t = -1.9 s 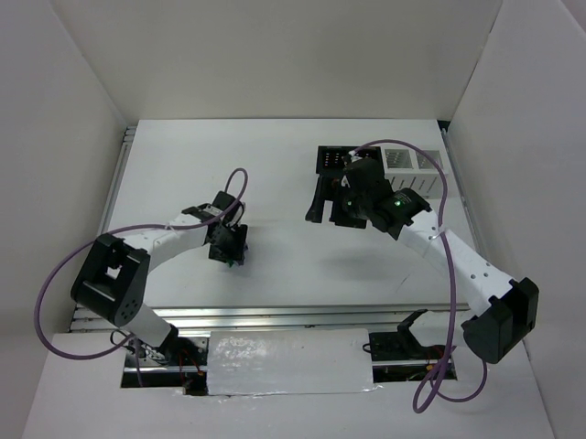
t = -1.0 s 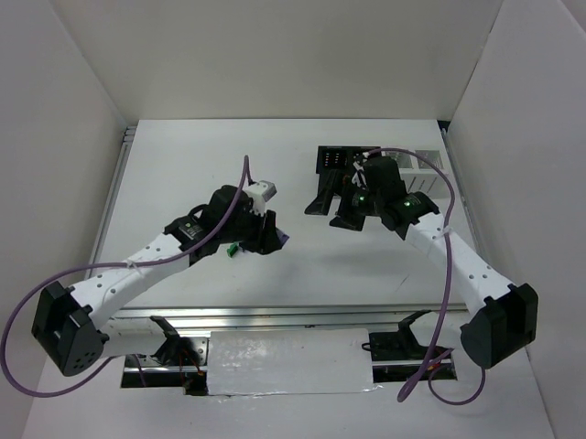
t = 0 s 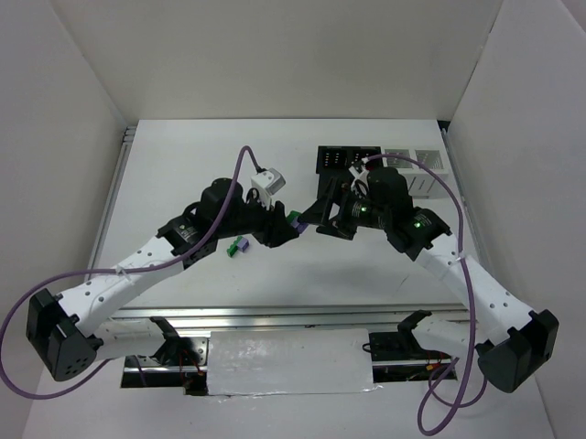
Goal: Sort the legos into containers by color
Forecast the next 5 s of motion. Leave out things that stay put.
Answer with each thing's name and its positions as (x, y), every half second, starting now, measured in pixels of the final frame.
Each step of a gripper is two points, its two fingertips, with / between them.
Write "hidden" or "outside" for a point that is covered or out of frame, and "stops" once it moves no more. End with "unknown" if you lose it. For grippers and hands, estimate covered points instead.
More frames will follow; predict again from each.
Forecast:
small green lego brick: (294, 218) (296, 219) (303, 217) (311, 224) (314, 232) (313, 229) (286, 207) (269, 199) (269, 206) (271, 208) (275, 210)
purple lego brick: (300, 225) (303, 227) (308, 226) (316, 234) (320, 244) (321, 243) (344, 200) (399, 166) (428, 154) (424, 162) hidden
robot's left gripper: (288, 224)/(299, 233) (291, 225)/(301, 235) (289, 220)/(309, 238) (304, 218)/(316, 241) (307, 230)/(314, 246) (310, 234)/(315, 243) (276, 199)/(286, 205) (263, 202)/(274, 208) (264, 209)/(274, 215) (266, 212)/(276, 218) (268, 211)/(277, 219)
robot's right gripper: (299, 217)/(317, 228) (295, 220)/(309, 227) (296, 220)/(304, 223) (314, 224)/(316, 221) (318, 241)/(316, 233) (320, 241)/(319, 233) (322, 214)/(326, 211) (401, 161)/(410, 169) (431, 146)/(440, 154) (423, 147)/(440, 163) (372, 138)/(397, 155)

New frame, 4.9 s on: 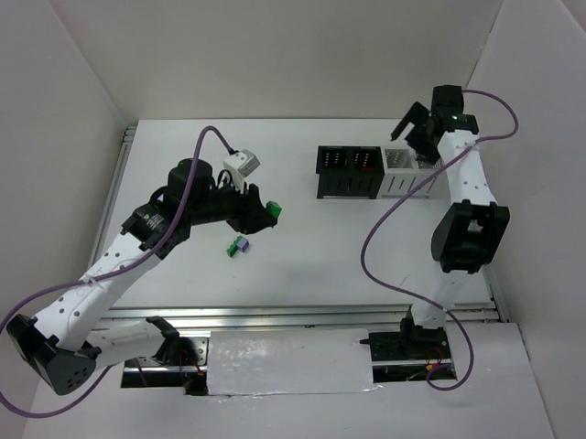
small green lego brick: (273, 209) (285, 213) (301, 214) (330, 195) (359, 176) (385, 162) hidden hidden hidden hidden hidden
long green lego brick: (234, 246) (234, 246) (234, 246) (234, 246) (234, 246) (234, 246) (234, 246) (234, 246) (234, 247) hidden (287, 225)
purple lego brick: (243, 244) (243, 244) (243, 244) (243, 244) (243, 244) (243, 244) (243, 244) (243, 244) (242, 245) (266, 238) (288, 230)
robot's left gripper: (268, 213)/(277, 220) (274, 212)/(282, 223) (292, 214)/(298, 227) (293, 215)/(299, 227) (266, 196)/(292, 214) (220, 215)/(253, 219) (212, 225)/(245, 229) (225, 238)/(253, 243) (229, 243)/(251, 248) (248, 243)/(259, 246) (284, 222)/(292, 231)
robot's right gripper: (392, 138)/(416, 156) (287, 199)/(308, 207) (290, 205)/(314, 215) (286, 216)/(292, 218) (330, 185)/(337, 189) (387, 148)/(394, 153) (394, 145)/(414, 159) (365, 154)/(388, 167) (339, 186)/(362, 196) (329, 193)/(349, 203) (298, 213)/(317, 222)

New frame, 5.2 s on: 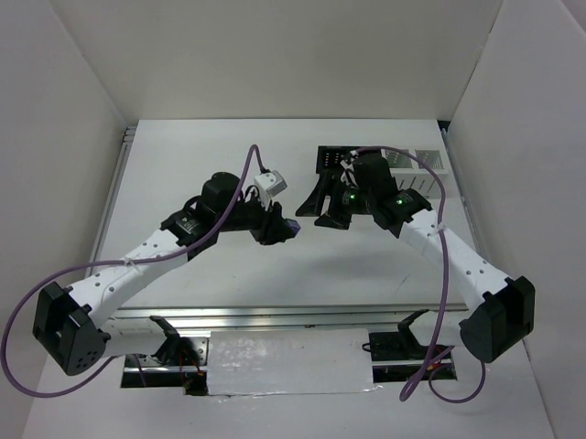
long green lego brick: (287, 225) hidden hidden (310, 228) (313, 225) (314, 226) (314, 222) (315, 221) (302, 207) (274, 182) (269, 192)
purple lego brick: (293, 228) (298, 229) (301, 227) (319, 229) (322, 230) (324, 230) (322, 229) (321, 228) (338, 208) (373, 169) (424, 158)
robot's left gripper: (287, 225)/(294, 234) (290, 227)/(296, 237) (280, 213)/(300, 234) (283, 194)/(301, 215) (304, 226)/(307, 242) (310, 227)/(309, 234) (313, 229)/(311, 236) (312, 228)/(312, 236) (302, 214)/(304, 221) (272, 189)/(278, 194) (265, 201)/(272, 206)
robot's right gripper: (296, 212)/(315, 221) (286, 225)/(294, 228) (288, 223)/(296, 226) (313, 220)/(316, 215) (317, 223)/(317, 214) (317, 222)/(317, 214) (315, 220)/(315, 212) (317, 227)/(315, 215) (318, 225)/(318, 218) (371, 164)/(381, 169) (434, 150)/(444, 158)

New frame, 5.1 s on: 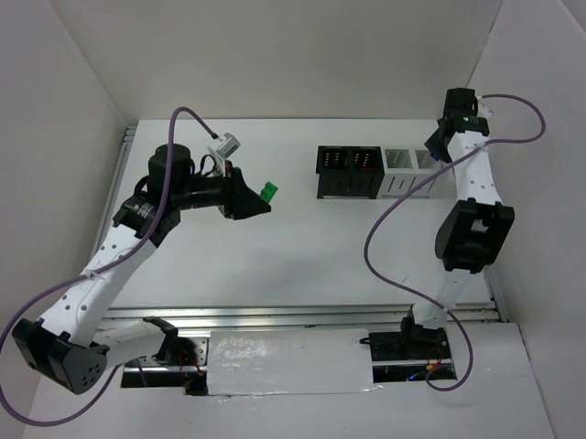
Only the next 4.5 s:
long green lego brick: (267, 194) (271, 197) (278, 197) (288, 197) (292, 200) (334, 180) (411, 142) (412, 151) hidden hidden
robot's left gripper: (264, 202)/(271, 207) (269, 206)/(274, 212) (273, 205)/(278, 211) (284, 204)/(291, 213) (288, 203)/(295, 212) (268, 197)/(292, 212) (231, 210)/(262, 218) (218, 213)/(250, 219) (195, 198)/(228, 197) (154, 183)/(192, 175)
robot's right gripper: (435, 150)/(444, 158) (423, 145)/(443, 160) (380, 138)/(401, 157) (289, 172)/(305, 188) (290, 196)/(293, 198) (347, 164)/(350, 167) (418, 133)/(421, 136) (410, 146)/(416, 150) (396, 130)/(422, 148) (422, 170)/(460, 183)

